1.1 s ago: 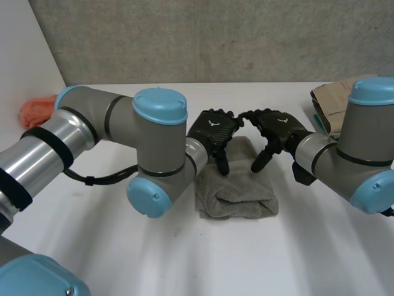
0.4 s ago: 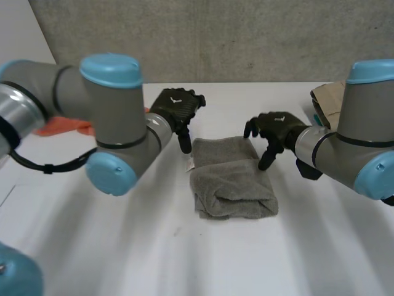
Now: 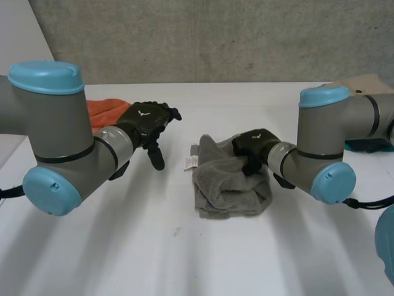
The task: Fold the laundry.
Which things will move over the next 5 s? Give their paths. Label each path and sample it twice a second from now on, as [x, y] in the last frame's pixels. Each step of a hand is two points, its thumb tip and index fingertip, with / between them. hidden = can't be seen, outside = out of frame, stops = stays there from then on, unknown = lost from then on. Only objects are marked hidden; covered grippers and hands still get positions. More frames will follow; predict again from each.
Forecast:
gray towel: [231, 178] [232, 164] [217, 124] [203, 123] [211, 158] [213, 146] [216, 134] [200, 98] [178, 109] [178, 157] [177, 157]
left black-gloved robot hand: [159, 167]/[180, 118] [183, 163]/[197, 125] [186, 111]/[194, 85] [169, 117]/[180, 85] [168, 181]/[184, 139] [160, 172]/[179, 137] [152, 162]/[174, 136] [127, 96]/[137, 84] [105, 114]/[112, 91] [106, 196]/[118, 165] [103, 190]/[118, 168]
right black-gloved robot hand: [247, 172]/[237, 154] [245, 128]/[231, 110] [244, 92]/[230, 70] [248, 126]/[226, 91] [251, 174]/[220, 135] [250, 126]/[226, 99] [250, 81]/[234, 65] [261, 46]/[250, 34] [258, 96]/[245, 80] [256, 177]/[237, 151] [259, 176]/[239, 149]

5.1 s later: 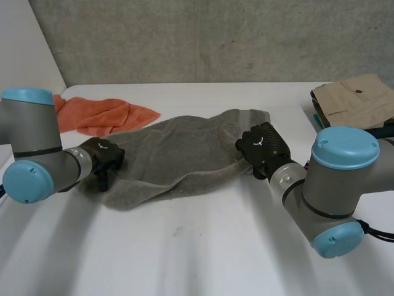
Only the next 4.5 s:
gray towel: [177, 157] [174, 156] [168, 150] [163, 146] [175, 158] [183, 113] [179, 24] [181, 59] [190, 160] [191, 186]
left black-gloved robot hand: [103, 189]/[118, 168] [91, 163]/[102, 149] [70, 130]/[79, 116] [52, 107]/[61, 93] [42, 148]/[54, 135] outside outside outside [59, 181]/[70, 168] [49, 192]/[64, 178]
right black-gloved robot hand: [259, 176]/[239, 149] [258, 177]/[234, 136] [274, 173]/[253, 138] [268, 176]/[252, 145] [304, 184]/[282, 160] outside outside outside [330, 164]/[310, 144] [342, 174]/[318, 154]

